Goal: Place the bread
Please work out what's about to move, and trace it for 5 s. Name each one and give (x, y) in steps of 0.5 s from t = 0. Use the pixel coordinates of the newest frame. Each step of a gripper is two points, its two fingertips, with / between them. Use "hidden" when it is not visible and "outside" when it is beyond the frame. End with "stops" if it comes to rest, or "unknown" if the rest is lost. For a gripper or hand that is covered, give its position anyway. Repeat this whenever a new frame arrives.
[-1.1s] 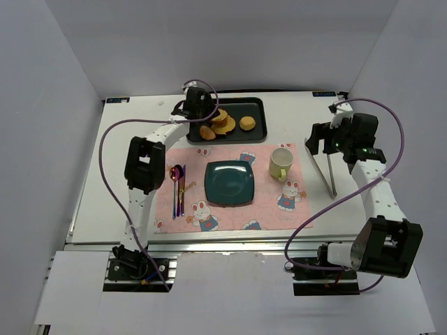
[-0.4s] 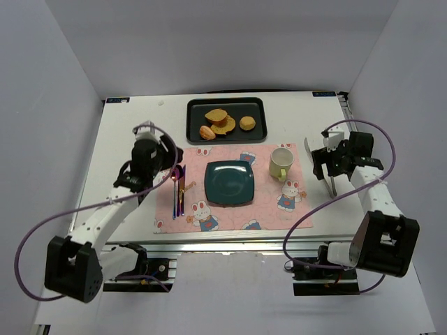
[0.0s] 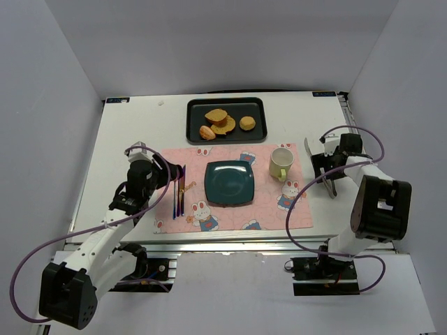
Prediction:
metal tongs: (323, 167) (321, 167) (316, 154) (279, 115) (261, 127) (252, 134) (246, 133) (242, 133) (240, 133) (242, 131) (247, 141)
large flat bread slice: (223, 125) (223, 125) (223, 125) (223, 125) (223, 125) (223, 125) (223, 125) (222, 124) (222, 124) (222, 122) (224, 135)
robot's right gripper: (317, 179)/(337, 174) (318, 176)/(331, 173) (320, 172)/(320, 172) (278, 120)/(283, 115) (266, 131)/(269, 123) (264, 134)/(264, 126) (262, 133)/(262, 124) (259, 134)/(258, 125) (257, 133)/(256, 125) (258, 130)/(258, 128) (261, 132)/(262, 130)

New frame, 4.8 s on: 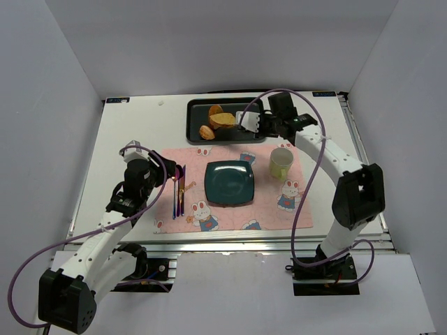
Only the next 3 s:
metal tongs: (245, 128) (250, 157) (257, 176) (258, 171) (291, 163) (325, 164) (323, 165)
large flat bread slice: (223, 120) (225, 154) (228, 173) (229, 179) stops
robot's left gripper: (163, 169)/(174, 162) (163, 168)/(173, 161) (163, 167)/(174, 160) (164, 167)/(174, 160) (171, 163)/(174, 162) (171, 164)/(180, 158) (174, 164)/(183, 159)
robot's right gripper: (262, 128)/(262, 126) (268, 157)/(268, 155) (274, 181)/(273, 174) (272, 176)/(271, 169) (330, 141)/(332, 140) (317, 173)/(332, 173) (320, 166)/(340, 165)

